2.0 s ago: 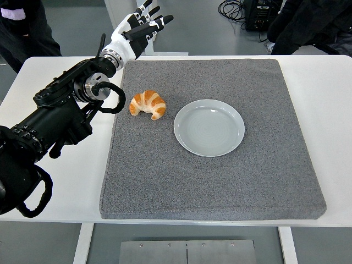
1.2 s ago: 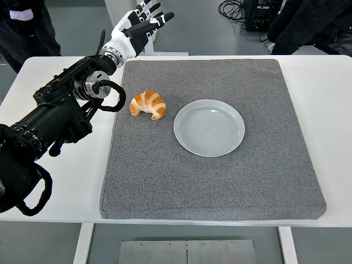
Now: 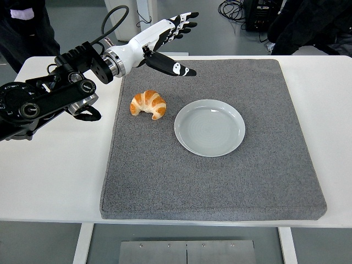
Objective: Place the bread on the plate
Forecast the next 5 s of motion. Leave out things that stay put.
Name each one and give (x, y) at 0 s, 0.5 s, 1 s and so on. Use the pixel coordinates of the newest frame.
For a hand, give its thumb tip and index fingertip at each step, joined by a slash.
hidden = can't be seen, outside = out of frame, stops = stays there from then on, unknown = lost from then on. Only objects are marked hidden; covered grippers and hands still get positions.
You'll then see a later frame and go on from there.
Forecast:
croissant: (148, 104) (148, 104) (148, 104) (148, 104) (148, 104) (148, 104) (148, 104) (150, 103) (153, 103) (156, 92) (155, 55)
pale round plate: (209, 128) (209, 128) (209, 128) (209, 128) (209, 128) (209, 128) (209, 127) (210, 127) (213, 126) (217, 127) (217, 127)
gray fabric mat: (209, 141) (209, 141) (209, 141) (209, 141) (209, 141) (209, 141) (209, 141) (210, 140) (213, 139) (217, 140) (217, 140)
white and black robot hand: (195, 73)/(198, 14) (158, 103)/(174, 49) (135, 120)/(157, 77) (143, 121)/(164, 78) (146, 117)/(164, 75) (151, 116)/(167, 75) (152, 116)/(169, 77) (154, 116)/(169, 84) (156, 115)/(170, 95) (159, 104)/(171, 88) (158, 68)/(172, 50)

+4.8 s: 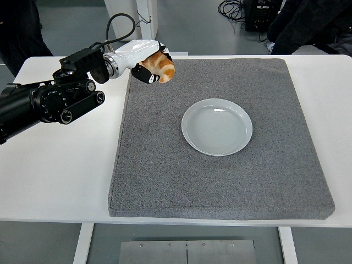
croissant: (156, 65) (155, 31) (161, 7) (200, 21) (219, 45) (222, 62) (220, 82) (218, 108) (213, 117) (211, 122) (211, 123)
white and black robot hand: (159, 78)/(172, 61) (157, 44)/(173, 26) (163, 21)/(179, 1) (200, 36)/(220, 16) (219, 58)/(240, 40) (221, 75)/(242, 58) (219, 93)/(239, 78) (216, 117)/(236, 105) (211, 125)/(231, 114) (209, 130)/(228, 118) (210, 131)/(228, 119)

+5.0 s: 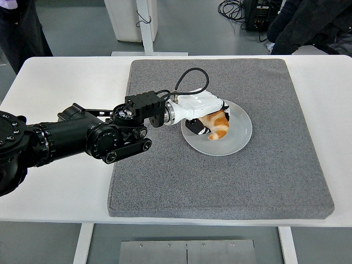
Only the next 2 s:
white and black robot hand: (210, 131)/(228, 119) (210, 134)/(228, 121) (226, 137)/(259, 108) (242, 118)/(278, 70) (250, 86)/(277, 25)

